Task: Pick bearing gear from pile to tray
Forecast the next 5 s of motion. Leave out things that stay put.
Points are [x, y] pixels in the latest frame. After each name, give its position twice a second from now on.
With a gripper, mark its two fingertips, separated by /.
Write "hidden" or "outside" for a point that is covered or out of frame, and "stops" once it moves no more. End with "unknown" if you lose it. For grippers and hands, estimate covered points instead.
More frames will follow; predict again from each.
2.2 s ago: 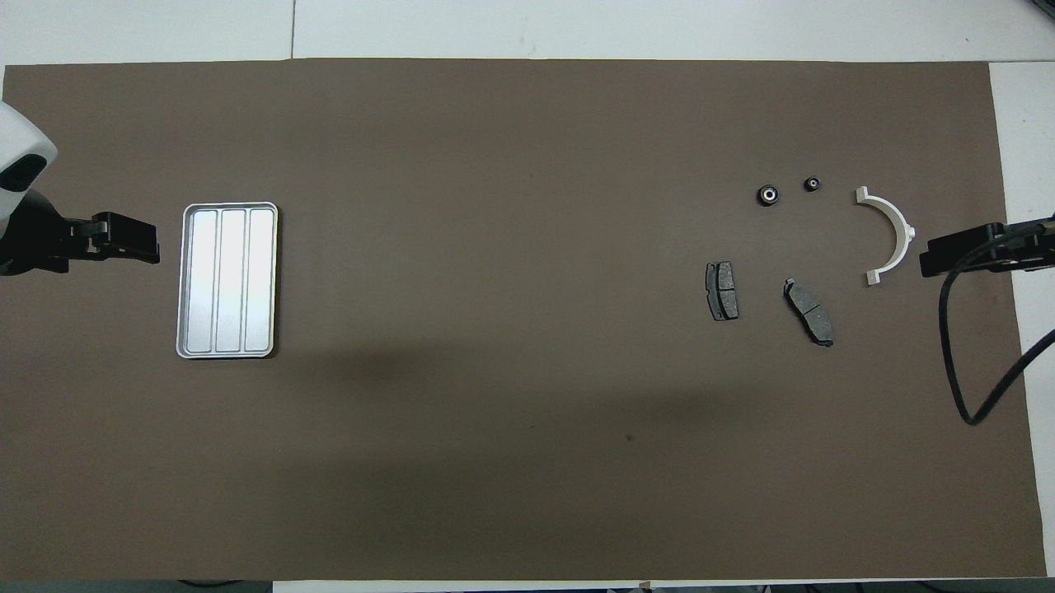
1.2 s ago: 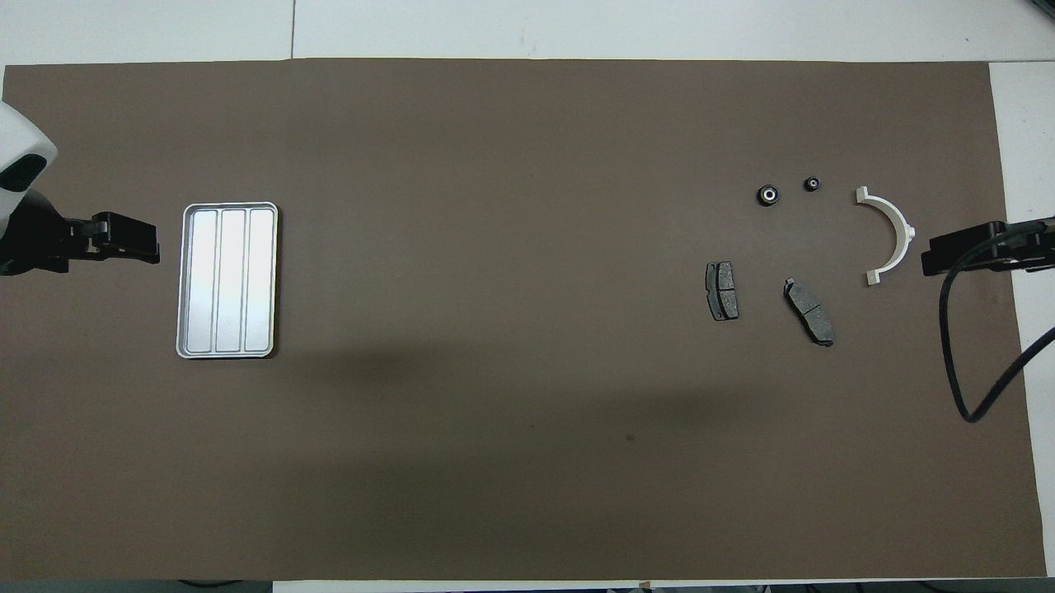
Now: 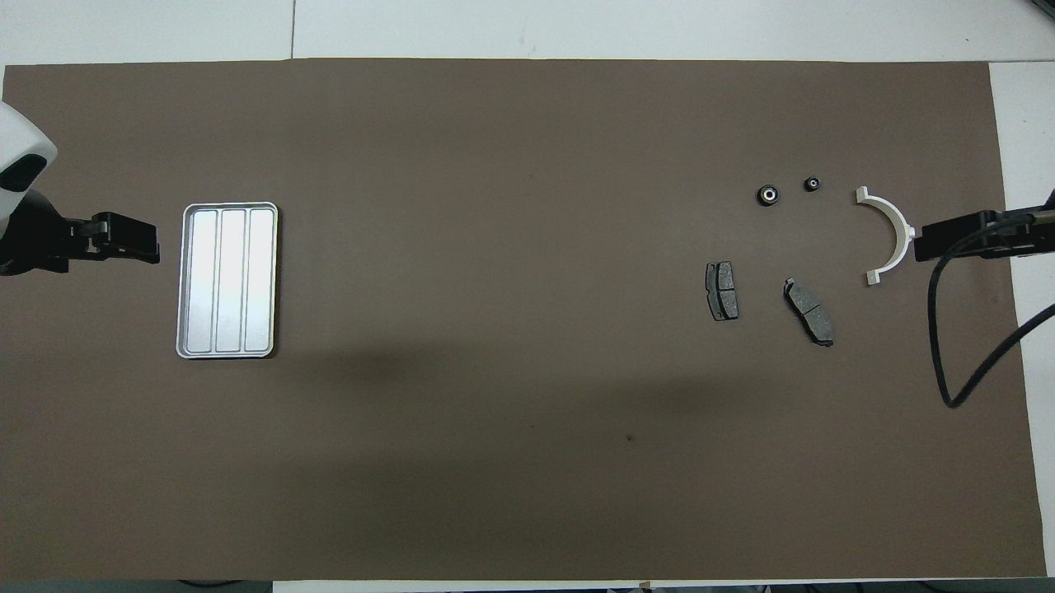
robot's right gripper: [1006, 244]/[913, 249] [914, 229]/[837, 235] [863, 215]/[798, 218] [843, 192]/[784, 200] [796, 187]/[741, 195] [788, 188]/[737, 194] [793, 185]/[743, 191] [789, 192]/[746, 196] [786, 192]/[752, 196] [781, 193]/[761, 195] [782, 197]/[761, 199]

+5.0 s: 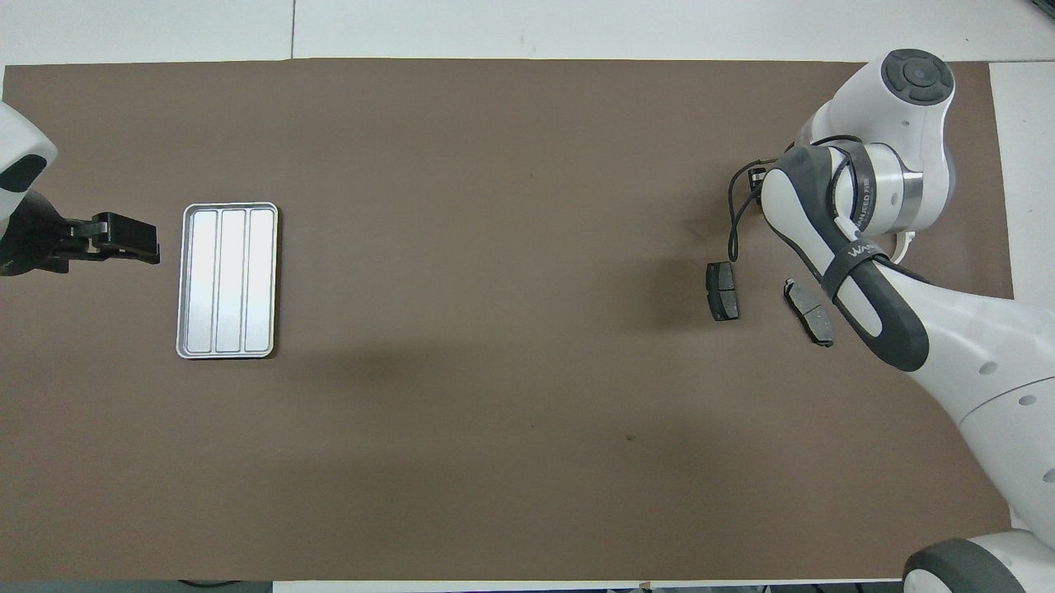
robot's left gripper: [146, 251]/[65, 262] [146, 251]/[65, 262] [146, 251]/[65, 262] [146, 251]/[65, 262] [146, 251]/[65, 262] [146, 251]/[65, 262] [146, 251]/[65, 262] [146, 251]/[65, 262] [152, 252]/[72, 262] [199, 250]/[120, 266] [344, 262]/[282, 294]
robot's right gripper: [781, 195]/[761, 197] [788, 192]/[765, 193] [636, 241]/[611, 232] [500, 310]/[478, 296] [471, 325]/[453, 312] [469, 312]/[452, 299] [468, 314]/[451, 302] [502, 316]/[460, 287] [618, 224]/[553, 203] [796, 160]/[728, 167] [865, 165]/[805, 181]

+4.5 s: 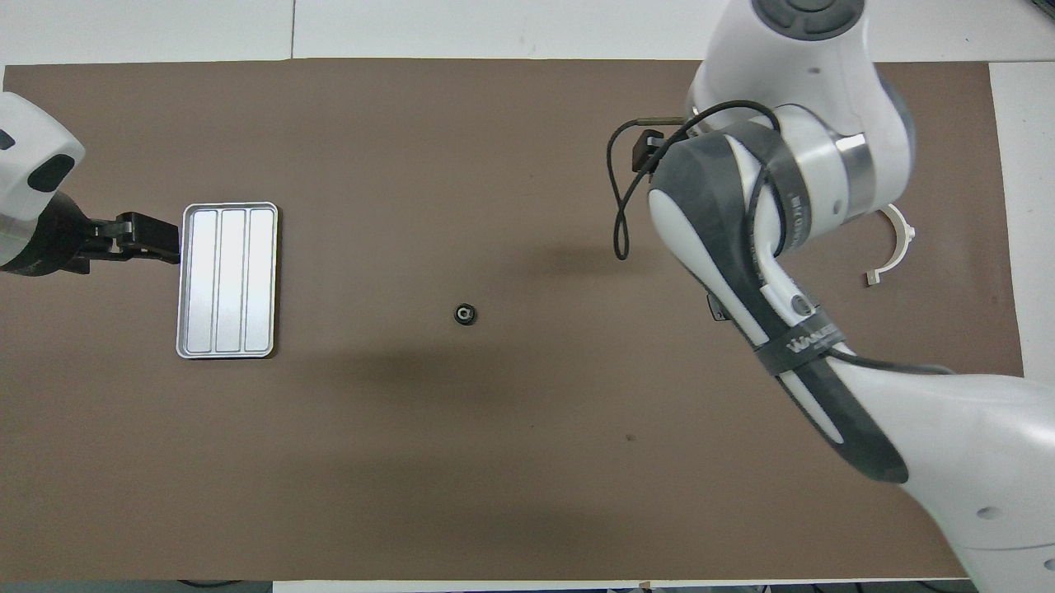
larger black bearing gear: [465, 313] [465, 313] [465, 313] hidden hidden hidden hidden [313, 297] [266, 307] [227, 315] [224, 320]
robot's left gripper: [195, 249]/[116, 265] [340, 261]/[277, 293] [449, 287]/[401, 320] [476, 291]/[432, 324] [471, 294]/[440, 317] [461, 300]/[445, 312] [397, 293]/[378, 304] [244, 282]/[223, 288] [230, 298]/[209, 300] [237, 309]/[217, 310] [232, 312]/[212, 314]
robot's right gripper: [792, 162]/[724, 168] [864, 164]/[804, 180] [847, 178]/[792, 192] [829, 179]/[776, 193] [836, 173]/[782, 186] [830, 172]/[786, 183] [826, 174]/[791, 182] [827, 179]/[801, 185] [822, 183]/[809, 186] [826, 183]/[811, 186] [707, 223]/[689, 220]

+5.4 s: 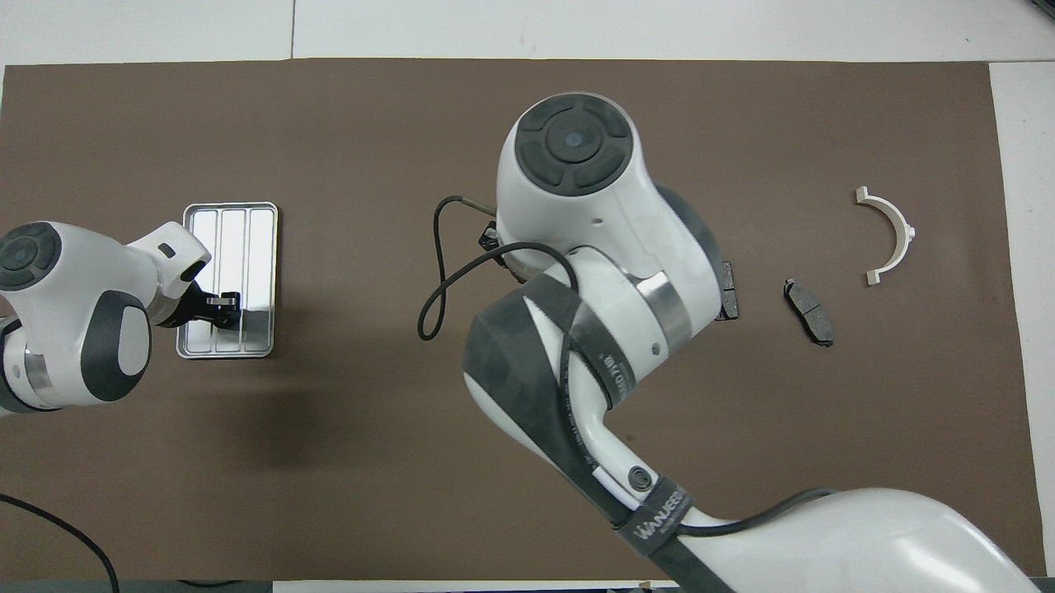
robot's left gripper: [233, 314]/[213, 316] [233, 315]/[213, 316] [244, 312]/[195, 316] [243, 289]/[187, 299] [267, 277]/[211, 293] [305, 267]/[251, 290] [418, 270]/[378, 298] [470, 287]/[438, 308] [469, 288]/[445, 304] [474, 289]/[450, 305] [468, 294]/[456, 302]
robot's right gripper: [549, 283]/[533, 274] [478, 308]/[466, 298] [471, 302]/[460, 293] [474, 305]/[462, 297] [489, 313]/[464, 295] [558, 253]/[503, 219] [767, 158]/[690, 160] [891, 134]/[812, 151] [913, 137]/[830, 157] [970, 164]/[883, 184] [1017, 216]/[923, 235]

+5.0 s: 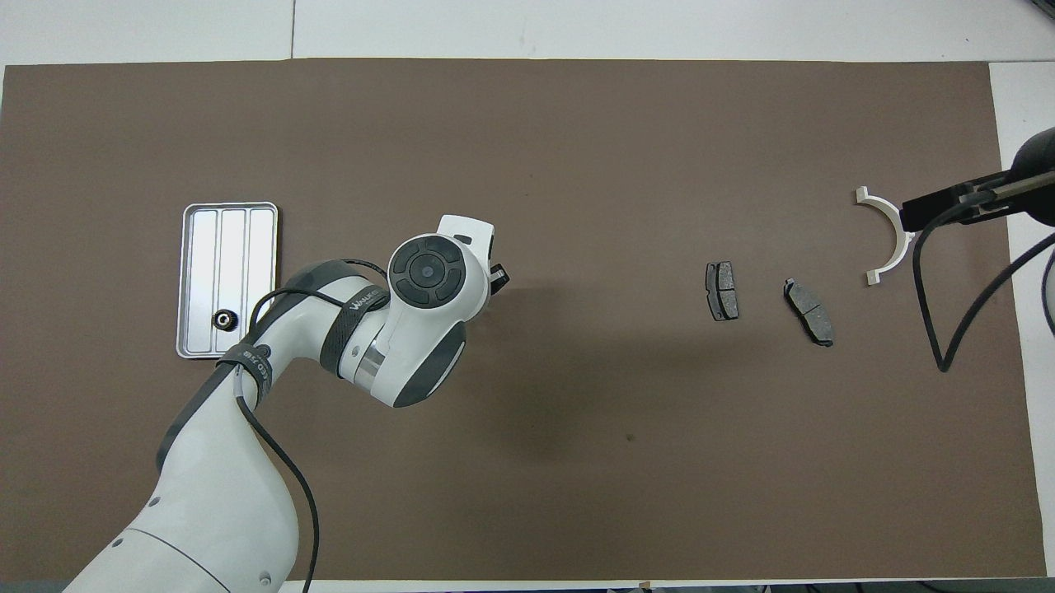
smaller black bearing gear: hidden hidden [254, 245] [246, 251] [238, 257] stops
robot's left gripper: [467, 294]/[456, 302] [385, 268]/[372, 275] [251, 251]/[237, 255] [239, 253]/[225, 257] [240, 259]/[226, 263] [239, 259]/[225, 263] [237, 259]/[223, 263] [240, 256]/[202, 266] [176, 263]/[105, 281] [150, 290]/[69, 311] [153, 273]/[76, 297]
robot's right gripper: [1019, 218]/[925, 238] [1024, 238]/[931, 252] [1029, 251]/[936, 265] [1029, 252]/[935, 265] [1022, 251]/[929, 266] [1019, 251]/[927, 266] [1013, 251]/[922, 265] stops

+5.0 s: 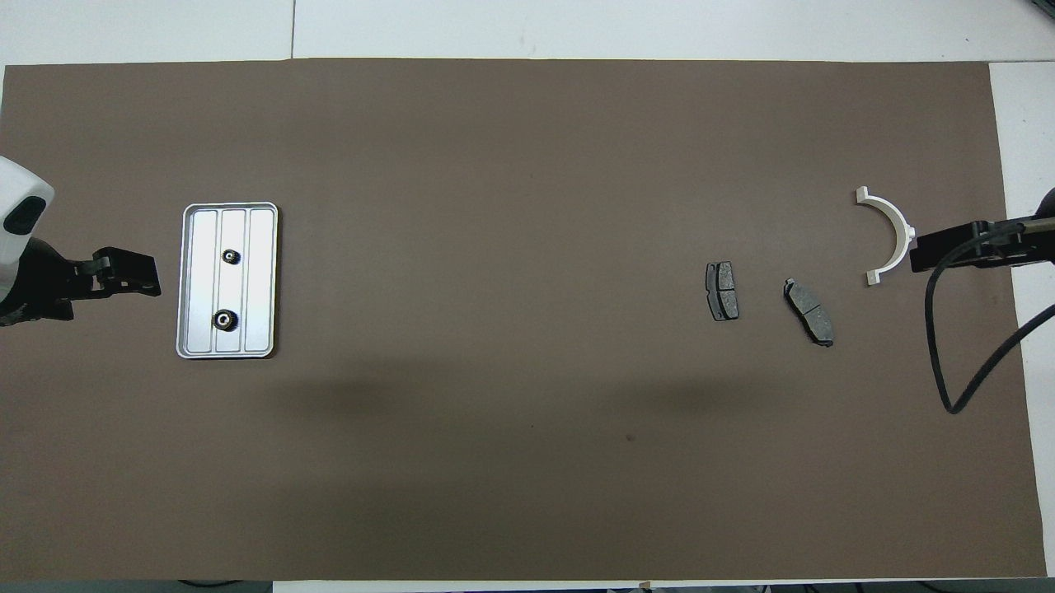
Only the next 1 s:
robot's left gripper: [151, 278]/[75, 301] [169, 234]/[94, 254] [165, 245]/[88, 265]

